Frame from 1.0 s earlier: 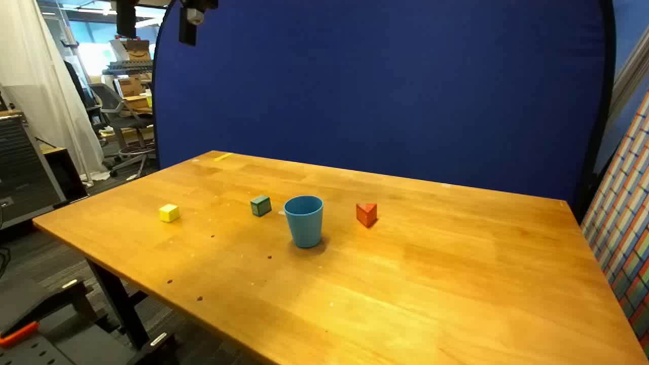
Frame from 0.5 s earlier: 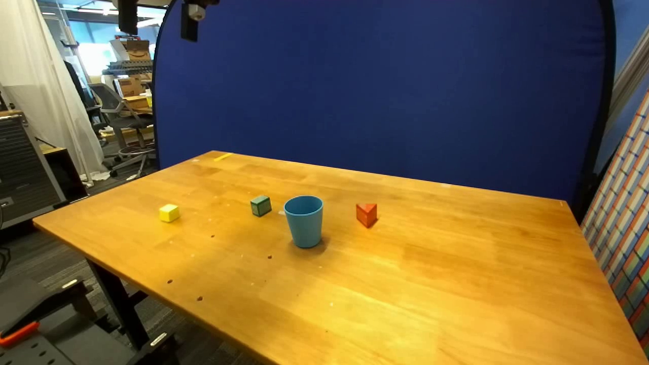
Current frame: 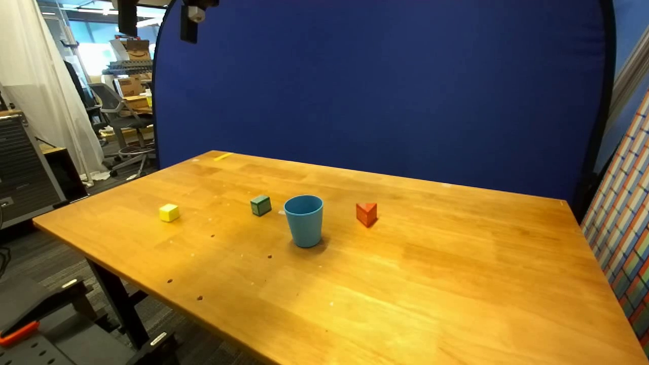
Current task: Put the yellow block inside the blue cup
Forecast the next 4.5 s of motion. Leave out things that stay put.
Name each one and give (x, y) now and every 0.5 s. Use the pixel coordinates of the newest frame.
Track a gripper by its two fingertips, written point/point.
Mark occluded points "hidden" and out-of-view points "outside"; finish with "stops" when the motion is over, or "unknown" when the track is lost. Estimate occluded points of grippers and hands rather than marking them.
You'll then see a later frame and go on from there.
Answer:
yellow block: (169, 213) (169, 213) (169, 213) (169, 213) (169, 213) (166, 214) (192, 201) (246, 175) (287, 168) hidden
gripper: (189, 42)/(132, 36) (217, 136)/(170, 131) (209, 195)/(169, 192) (197, 202)/(158, 199) (187, 211)/(148, 208) (178, 220)/(149, 218) (194, 208)/(175, 208) (262, 178)/(244, 180) (302, 171)/(284, 172) (315, 185)/(295, 186)

